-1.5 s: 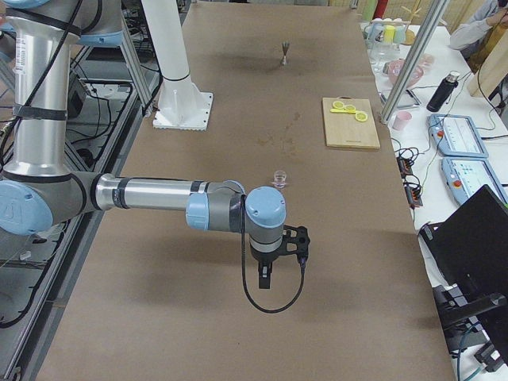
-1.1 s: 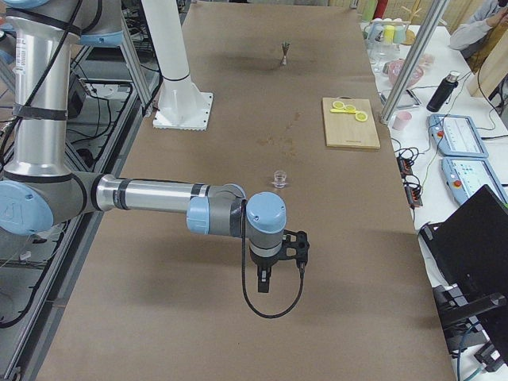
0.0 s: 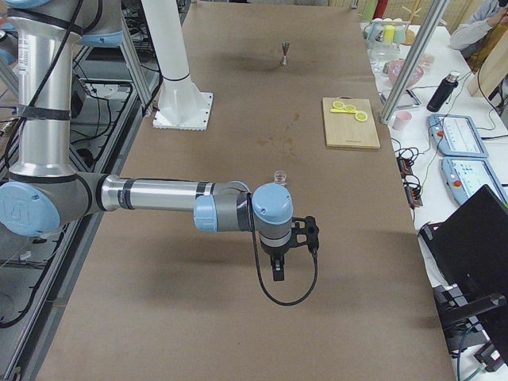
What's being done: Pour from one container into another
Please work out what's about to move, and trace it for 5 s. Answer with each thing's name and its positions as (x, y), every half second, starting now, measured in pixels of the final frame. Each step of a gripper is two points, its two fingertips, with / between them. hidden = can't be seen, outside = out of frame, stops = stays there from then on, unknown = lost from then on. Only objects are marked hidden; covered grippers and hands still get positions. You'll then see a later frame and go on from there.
robot's left gripper: outside outside outside/(290, 0) (288, 1)/(290, 6) (282, 12)/(285, 18) (278, 25)/(281, 31) (274, 33)/(275, 39) (269, 37)/(269, 44) (270, 41)/(271, 49) (277, 44)/(278, 52) (281, 45)/(283, 53)
robot's right gripper: (276, 245)/(279, 274) (280, 235)/(286, 262) (288, 214)/(298, 239) (295, 205)/(310, 226) (290, 201)/(305, 222) (286, 191)/(301, 210) (284, 182)/(301, 195) (286, 181)/(304, 192) (286, 186)/(304, 195) (281, 181)/(299, 186) (277, 181)/(295, 186)

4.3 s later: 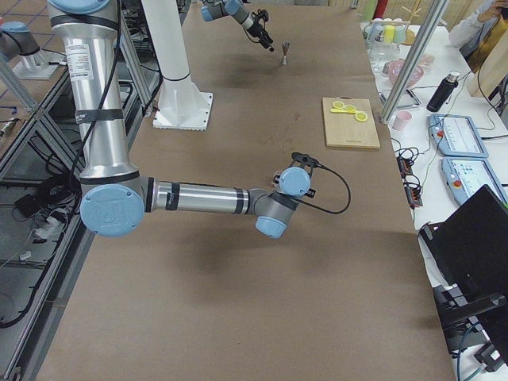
metal jigger: (285, 53) (285, 53) (285, 53) (285, 53) (285, 52) (285, 50) (286, 48) (288, 55) (291, 67) (288, 75) (281, 82)
robot's left gripper: (275, 44)/(275, 51) (279, 44)/(281, 52) (284, 50)/(286, 58) (285, 51)/(287, 58) (287, 52)/(288, 57) (288, 51)/(288, 53) (290, 49)/(289, 51) (293, 61)/(291, 63) (296, 71)/(294, 73) (291, 84)/(287, 85) (281, 88)/(278, 89)
robot's right gripper: (284, 183)/(302, 189) (278, 180)/(296, 185) (276, 182)/(293, 187) (272, 185)/(290, 190) (274, 187)/(292, 191) (277, 186)/(293, 190) (276, 184)/(293, 188) (276, 182)/(293, 186) (275, 181)/(292, 185) stops

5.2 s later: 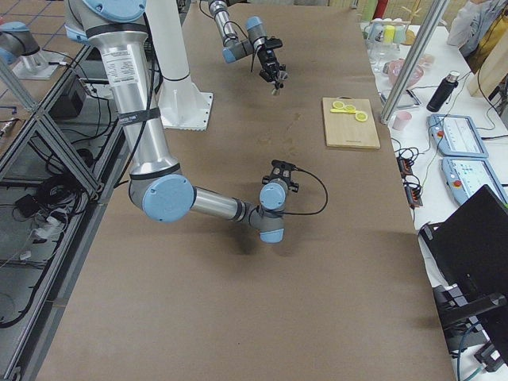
robot's right gripper: (275, 178)/(291, 182) (276, 176)/(292, 181) (278, 175)/(294, 181) (279, 174)/(294, 180) (278, 173)/(293, 179) (280, 175)/(290, 180) (280, 174)/(289, 178) (281, 171)/(291, 175) (282, 169)/(293, 172) (281, 162)/(292, 163) (283, 152)/(295, 151)

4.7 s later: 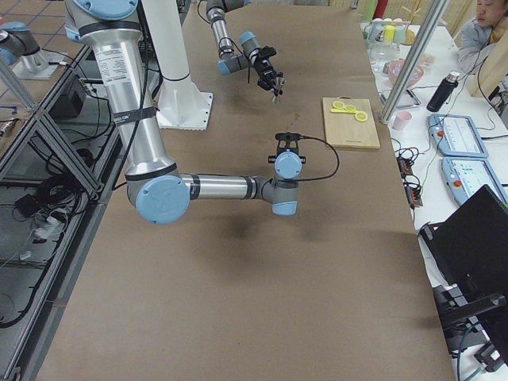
robot's right gripper: (281, 158)/(292, 158) (286, 144)/(297, 143) (289, 135)/(300, 134) (291, 131)/(302, 130) (294, 123)/(305, 122) (298, 110)/(309, 110) (291, 97)/(302, 97) (284, 89)/(296, 90) (283, 87)/(294, 88) stops

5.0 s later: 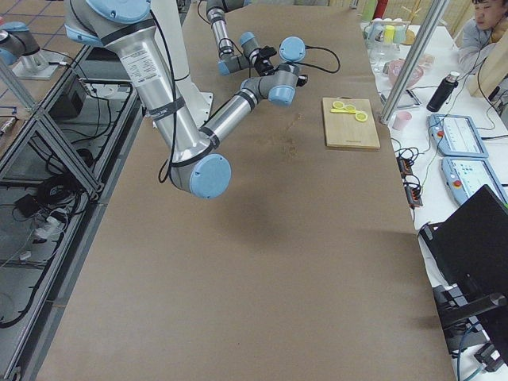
small clear glass cup: hidden hidden (283, 91) (282, 89) (281, 88) (282, 86) (283, 84) (283, 83) (283, 81) stops

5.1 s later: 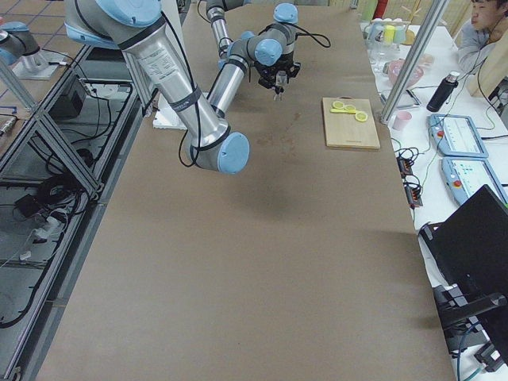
small clear glass cup: (281, 79) (280, 79) (278, 79) (277, 80) (278, 78) (279, 77) (279, 78) (279, 78) (280, 80) (286, 89) (292, 98)
robot's left gripper: (284, 91)/(280, 93) (284, 92)/(280, 93) (284, 92)/(280, 93) (283, 92)/(280, 93) (284, 92)/(280, 93) (284, 92)/(280, 93) (284, 92)/(280, 93) (284, 92)/(280, 93) (284, 92)/(280, 93) (286, 92)/(283, 93) (294, 85)/(291, 87)
robot's right gripper: (276, 82)/(287, 82) (274, 82)/(284, 83) (273, 85)/(284, 86) (273, 83)/(283, 84) (274, 82)/(285, 83) (274, 82)/(285, 83) (273, 79)/(283, 80) (271, 77)/(282, 78) (274, 85)/(285, 85) (281, 94)/(293, 94) (289, 103)/(301, 103)

